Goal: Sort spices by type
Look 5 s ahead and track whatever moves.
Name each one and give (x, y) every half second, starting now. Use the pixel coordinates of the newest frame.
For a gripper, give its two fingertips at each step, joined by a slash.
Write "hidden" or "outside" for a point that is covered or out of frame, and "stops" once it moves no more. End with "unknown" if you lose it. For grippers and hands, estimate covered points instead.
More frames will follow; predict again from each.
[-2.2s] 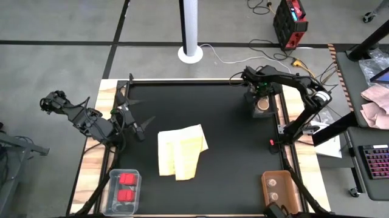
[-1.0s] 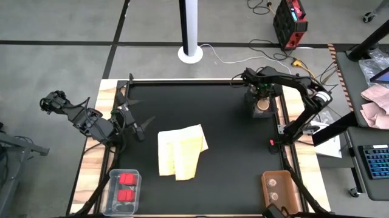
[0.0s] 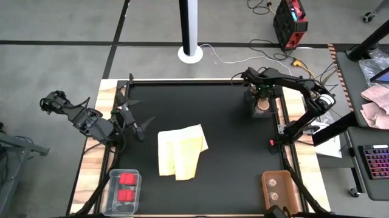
left gripper: (145, 101)/(155, 117) (145, 101)/(155, 117) (145, 101)/(155, 116) (145, 101)/(155, 116) (145, 101)/(154, 116) (145, 101)/(154, 116) (145, 100)/(154, 116) (145, 100)/(154, 116) (146, 103)/(156, 119) (148, 109)/(159, 124) (156, 119)/(166, 135)

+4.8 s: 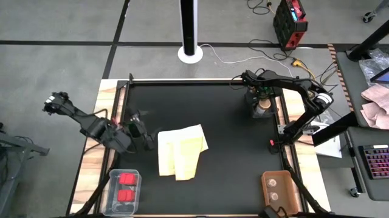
left gripper: (149, 112)/(161, 128) (168, 131)/(171, 147) (162, 127)/(171, 142) (152, 119)/(163, 134) (143, 113)/(155, 127) (137, 109)/(150, 122) (137, 108)/(152, 120) (137, 106)/(152, 118) (135, 104)/(150, 115) stops

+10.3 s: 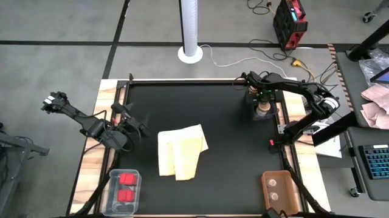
right gripper: (255, 103)/(263, 97) (255, 103)/(263, 97) (256, 103)/(263, 97) (255, 101)/(263, 94) (252, 98)/(260, 91) (250, 95)/(259, 88) (249, 91)/(258, 84) (248, 90)/(258, 84) (247, 93)/(258, 87) (248, 94)/(257, 89) (249, 96)/(257, 90)

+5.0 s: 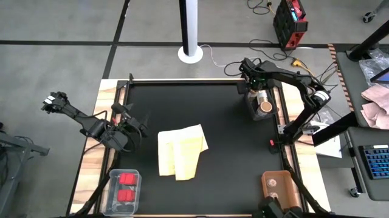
spice jar with tan lid and white label: (252, 94) (252, 90) (246, 83) (237, 88) (228, 97) stops
right gripper: (249, 96)/(257, 90) (249, 91)/(257, 86) (243, 85)/(251, 80) (234, 90)/(242, 85) (225, 99)/(233, 93) (223, 94)/(236, 87) (232, 86)/(245, 80) (249, 89)/(263, 84) (254, 95)/(267, 91) (255, 97)/(266, 94) (254, 97)/(265, 93)

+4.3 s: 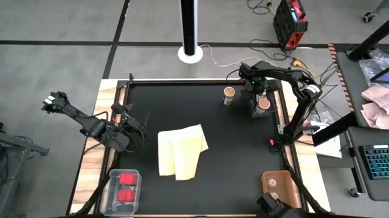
spice jar with tan lid: (261, 94) (260, 94) (260, 94) (261, 89) (250, 84) (227, 102) (220, 119) (218, 121) (218, 121) (219, 124) (220, 126)
right gripper: (255, 97)/(267, 94) (254, 97)/(265, 94) (255, 96)/(264, 92) (257, 91)/(265, 87) (246, 88)/(254, 82) (224, 107)/(231, 101) (217, 124)/(225, 120) (215, 127)/(223, 122) (215, 127)/(223, 122) (214, 129)/(224, 122) (213, 132)/(226, 121)

